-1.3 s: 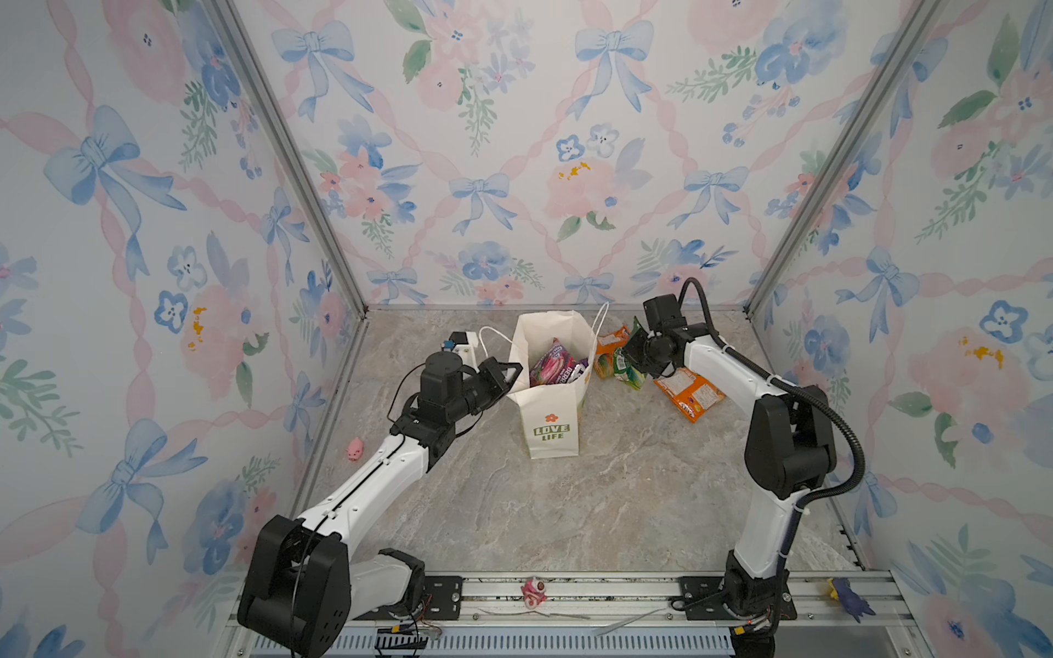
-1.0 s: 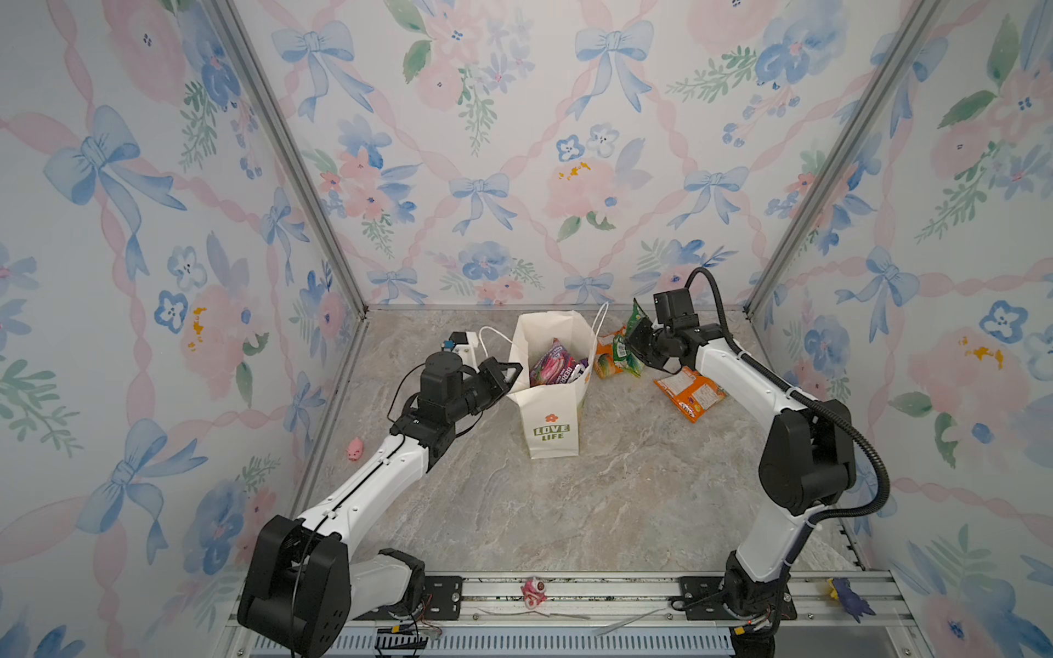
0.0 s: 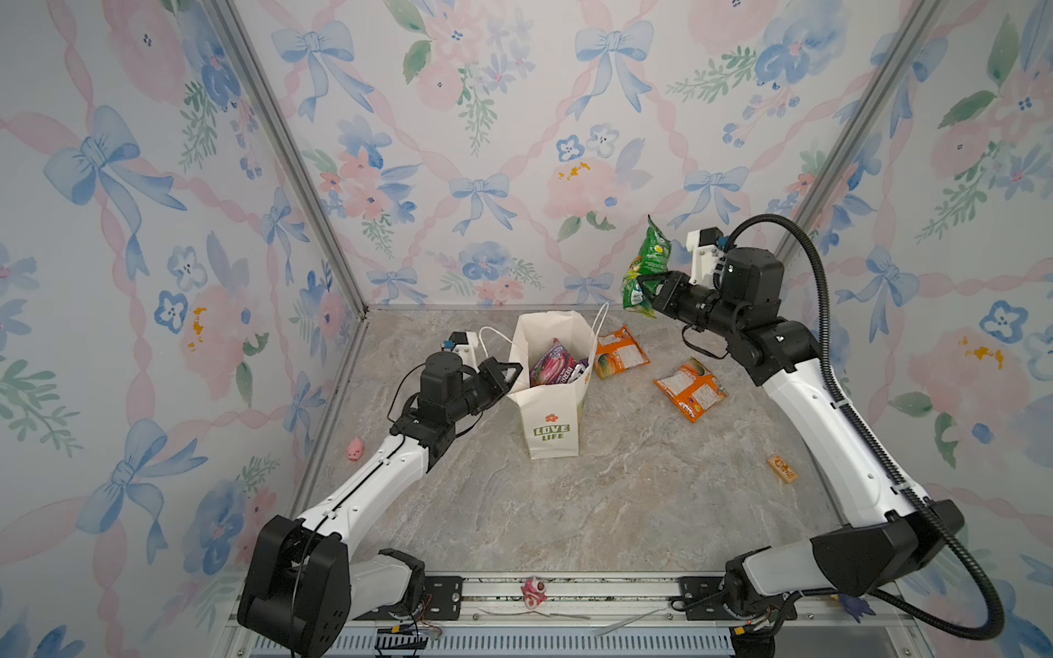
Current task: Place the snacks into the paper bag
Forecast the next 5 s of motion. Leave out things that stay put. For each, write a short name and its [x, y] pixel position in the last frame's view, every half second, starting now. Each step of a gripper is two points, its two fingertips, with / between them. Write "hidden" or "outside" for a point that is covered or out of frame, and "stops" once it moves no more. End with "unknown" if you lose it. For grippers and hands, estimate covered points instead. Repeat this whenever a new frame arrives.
green snack packet: [647, 268] [613, 282] [578, 295] [552, 310] [555, 329] [557, 346] [555, 353] [552, 359] stops
robot's right gripper: [637, 280]/[640, 282] [585, 269]/[588, 269] [541, 302]/[545, 303] [545, 324]/[550, 324] [550, 341]/[555, 341] [554, 353]/[560, 354] [551, 363]/[557, 364] [551, 364]/[560, 364] [552, 361]/[563, 362] [524, 352]/[534, 353] [525, 357]/[536, 358]

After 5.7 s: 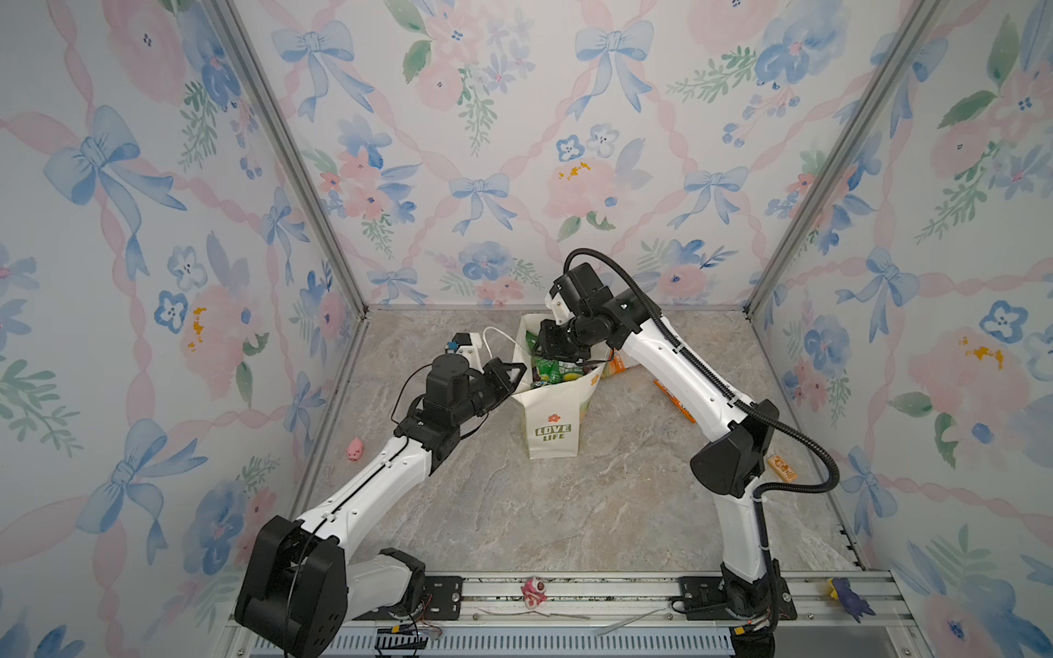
white paper bag: [556, 382] [555, 378] [557, 371] [572, 365] [581, 360] [574, 363] stops
green snack packet: [555, 362] [553, 357] [557, 348] [575, 342] [583, 338] [573, 341] stops
robot's left gripper: [524, 366]/[524, 366] [527, 357]/[527, 357] [536, 348]/[536, 348] [555, 341]/[555, 341] [573, 335]/[574, 335] [544, 344]/[544, 344] [537, 349]/[537, 349] [536, 350]/[538, 347] [536, 347]/[539, 344] stops
robot's right gripper: [534, 352]/[545, 353] [540, 339]/[553, 341] [619, 323]/[634, 327] [670, 341]/[688, 349] [676, 374]/[694, 384] [658, 374]/[678, 384] [650, 341]/[670, 350] [644, 344]/[665, 350] [641, 348]/[662, 354] stops

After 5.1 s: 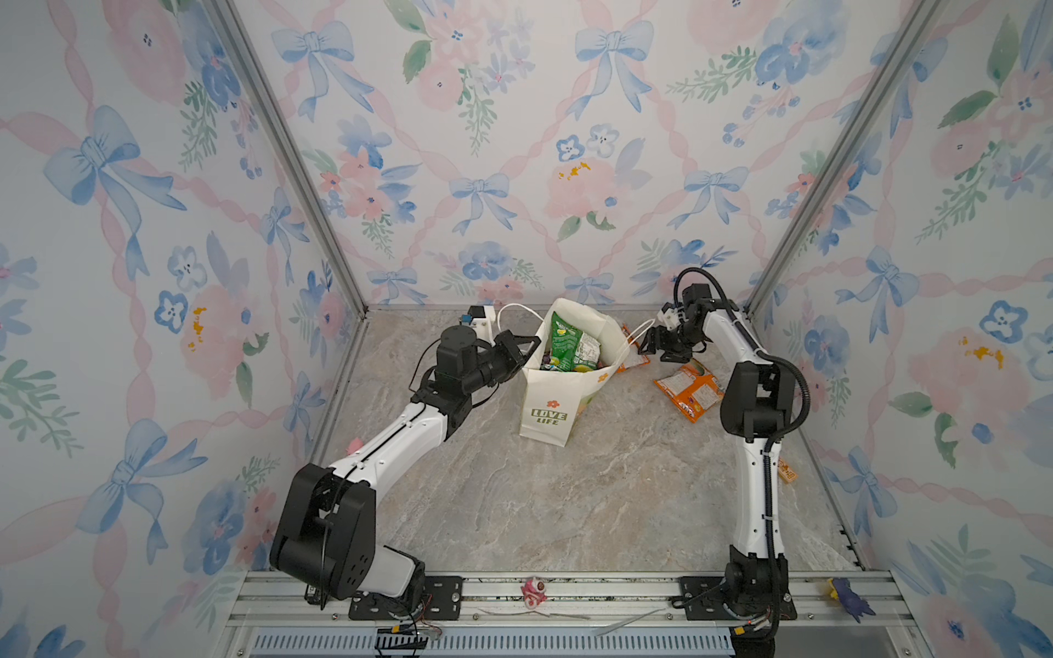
orange Fox's candy packet: [619, 352] [619, 352] [619, 350] [619, 349] [628, 339] [643, 319] [657, 289] [654, 271] [604, 297] [574, 310] [563, 332]
robot's right gripper: [639, 352]/[660, 359] [633, 351]/[653, 357] [629, 356]/[641, 360] [634, 360]/[636, 361] [640, 353]/[641, 353] [656, 312]/[656, 312] [662, 272]/[662, 272] [659, 255]/[660, 255] [603, 275]/[603, 275] [572, 287]/[573, 287] [561, 313]/[561, 312]

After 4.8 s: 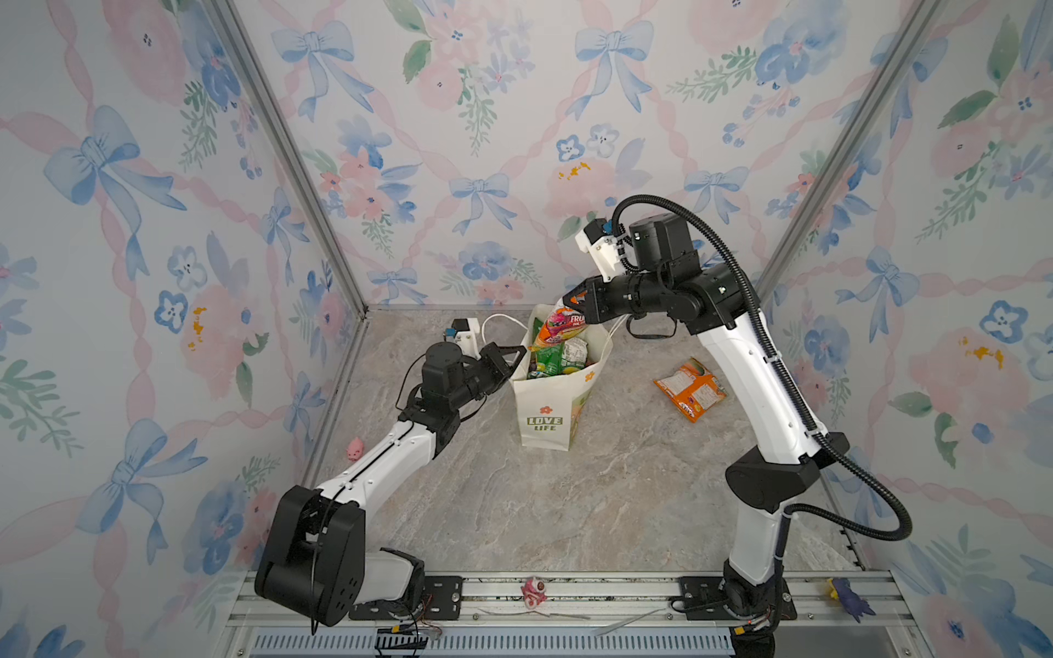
orange Fox's candy packet: [564, 321] [561, 349] [564, 354] [561, 352] stops
robot's right gripper: [564, 301]/[564, 300] [559, 326]/[560, 326] [553, 343]/[554, 342] [543, 344]/[543, 344] [536, 340]/[536, 340] [534, 339]/[541, 337] [536, 331]/[554, 326] [591, 322]/[619, 313] [687, 357]/[719, 373] [699, 400]/[721, 430] [691, 404]/[709, 434]

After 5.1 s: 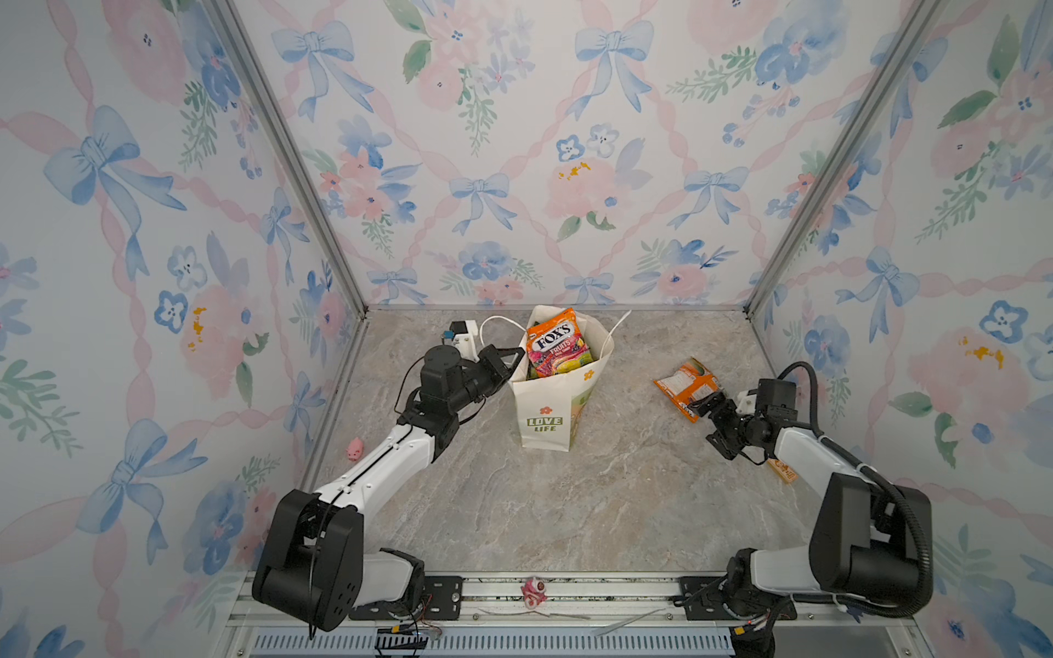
orange Fox's candy packet: [691, 390] [691, 390] [690, 390] [688, 388] [688, 387] [688, 386] [689, 385] [699, 377] [686, 327] [663, 278] [582, 297]
robot's right gripper: [690, 406]/[707, 436] [685, 403]/[699, 432] [683, 396]/[695, 424] [683, 393]/[692, 415] [686, 403]/[690, 414] [688, 411]/[688, 412] [690, 401]/[690, 401] [701, 364]/[702, 365] [693, 318]/[693, 318] [676, 269]/[676, 270] [581, 286]/[581, 286]

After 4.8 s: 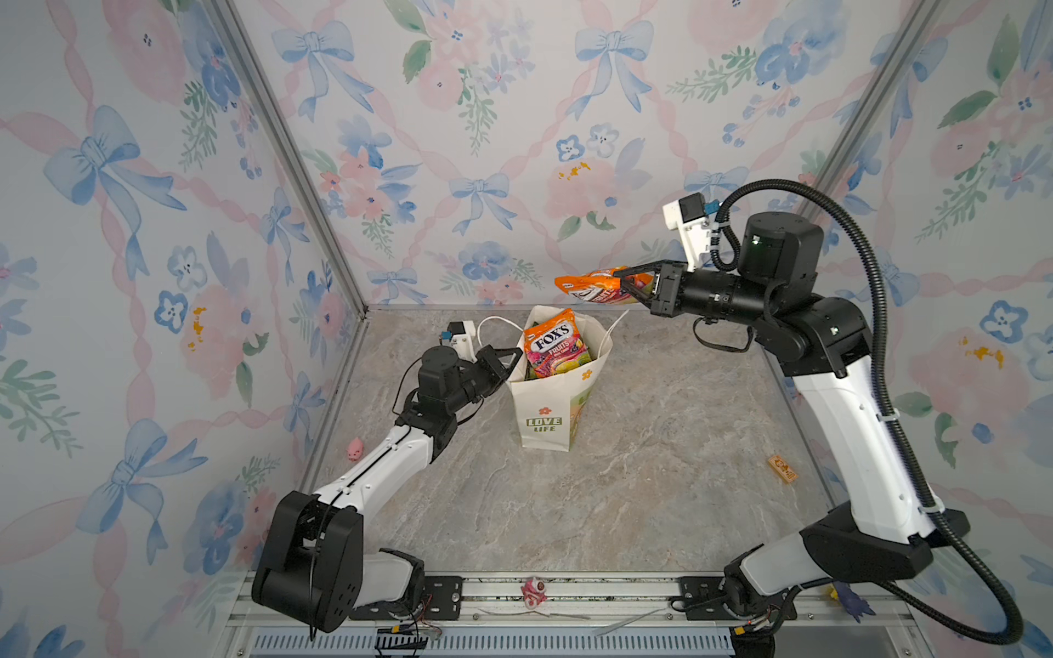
orange Fox's candy packet: [602, 286] [553, 314] [551, 341] [554, 359] [552, 370] [548, 377] stops
robot's right gripper: [614, 277]/[614, 277] [560, 300]/[561, 300] [557, 337]/[558, 337] [565, 357]/[566, 357] [548, 354]/[549, 354] [529, 376]/[530, 376] [525, 373]/[536, 371] [543, 365]/[556, 361] [558, 362]/[571, 358] [552, 364]/[565, 361] [546, 363]/[559, 361]

